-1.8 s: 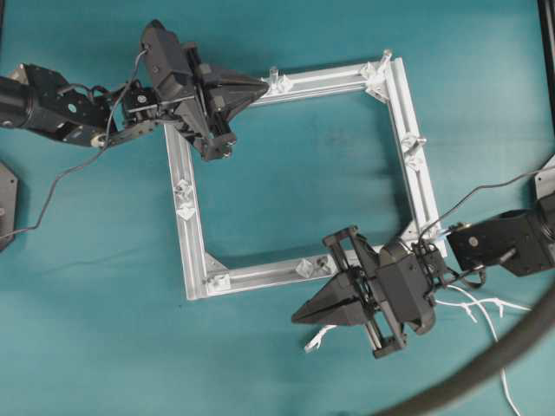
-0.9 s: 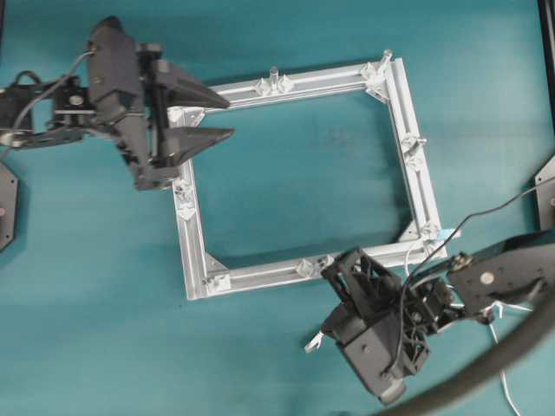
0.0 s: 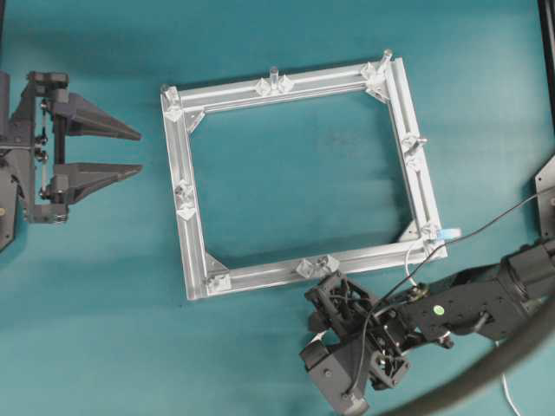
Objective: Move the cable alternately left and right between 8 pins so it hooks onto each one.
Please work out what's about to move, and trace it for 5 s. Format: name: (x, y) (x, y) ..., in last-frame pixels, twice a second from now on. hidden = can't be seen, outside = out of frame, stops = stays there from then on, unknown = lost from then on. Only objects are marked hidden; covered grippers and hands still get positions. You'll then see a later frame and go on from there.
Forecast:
white cable: (460, 325) (460, 325) (465, 322) (463, 315) (448, 310) (439, 310) (431, 311) (423, 312) (411, 309) (397, 303) (390, 299)
robot's left gripper: (122, 151) (117, 151) (116, 154) (115, 159) (114, 174) (112, 180) (35, 170) (39, 179) (45, 185) stops
robot's right gripper: (327, 339) (324, 343) (348, 320) (353, 244) (301, 209) (286, 232) (256, 297) (229, 339) (184, 327) (148, 292) (164, 260)

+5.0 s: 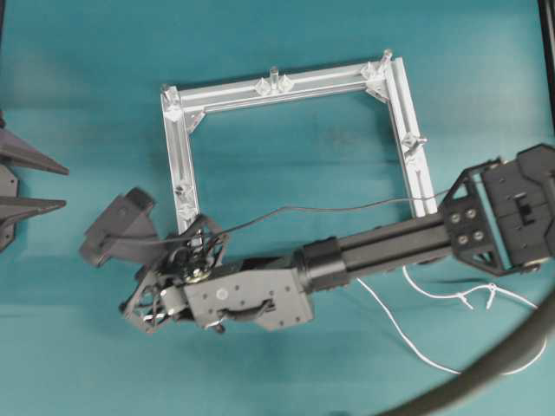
white cable: (390, 300) (383, 290) (374, 281) (353, 270) (326, 259) (315, 254) (310, 251) (307, 248) (301, 242) (294, 234) (289, 226)
robot's right gripper: (162, 261) (197, 221) (212, 169) (180, 147) (149, 106) (135, 70) (148, 47) (174, 49) (197, 77) (208, 100) (209, 121)

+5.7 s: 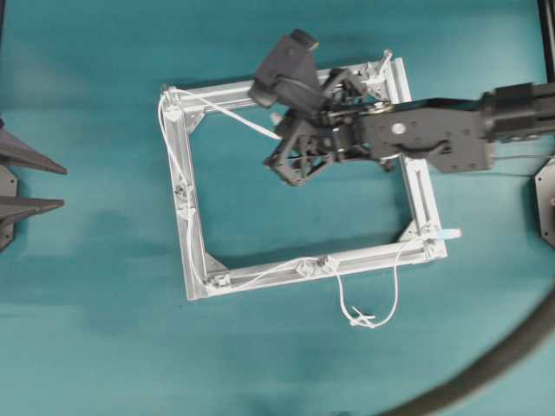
white cable: (281, 213) (278, 203) (276, 192) (273, 180) stops
robot's right gripper: (287, 126) (330, 126) (380, 108) (406, 57) (412, 31) (410, 48) (410, 73) (413, 84) (416, 94) (410, 99) (410, 108)

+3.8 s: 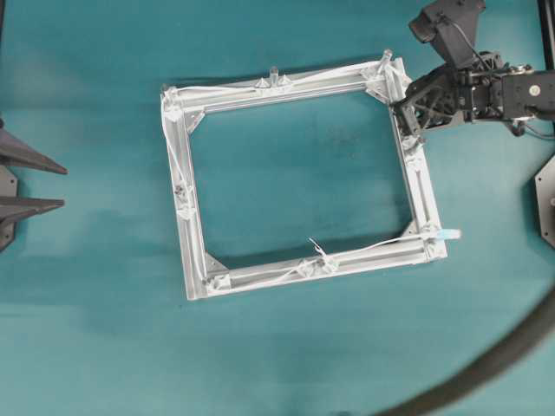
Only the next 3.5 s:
robot's right gripper: (419, 93) (411, 96) (411, 106) (413, 98) (407, 108) (449, 127) (478, 142) (485, 155)

